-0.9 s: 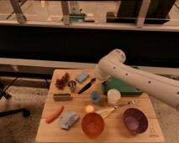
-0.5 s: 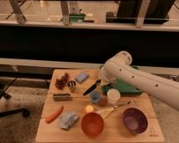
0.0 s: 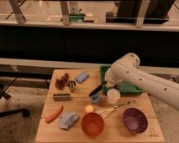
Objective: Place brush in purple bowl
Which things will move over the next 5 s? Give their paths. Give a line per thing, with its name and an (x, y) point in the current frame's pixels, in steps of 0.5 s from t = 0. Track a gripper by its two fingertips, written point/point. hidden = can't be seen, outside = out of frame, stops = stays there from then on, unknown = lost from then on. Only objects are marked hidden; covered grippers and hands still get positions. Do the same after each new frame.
black-handled brush: (104, 87) (108, 89) (113, 91) (118, 93) (121, 99) (122, 105) (123, 110) (124, 112) (124, 116) (124, 119) (124, 120)
robot's right gripper: (106, 83)/(104, 79) (111, 85)/(109, 80) (114, 87)/(113, 82) (121, 90)/(119, 85) (123, 95)/(122, 90) (124, 100)/(122, 95) (126, 107)/(124, 101) (128, 109)/(127, 104) (127, 112)/(126, 106) (126, 116)/(125, 110) (125, 117)/(124, 111)

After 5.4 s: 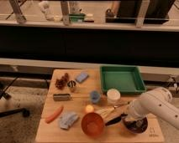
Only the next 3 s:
robot's right gripper: (126, 117)/(125, 111) (127, 117)/(126, 111) (128, 117)/(126, 110) (129, 123)/(126, 104) (129, 125)/(126, 103) stops

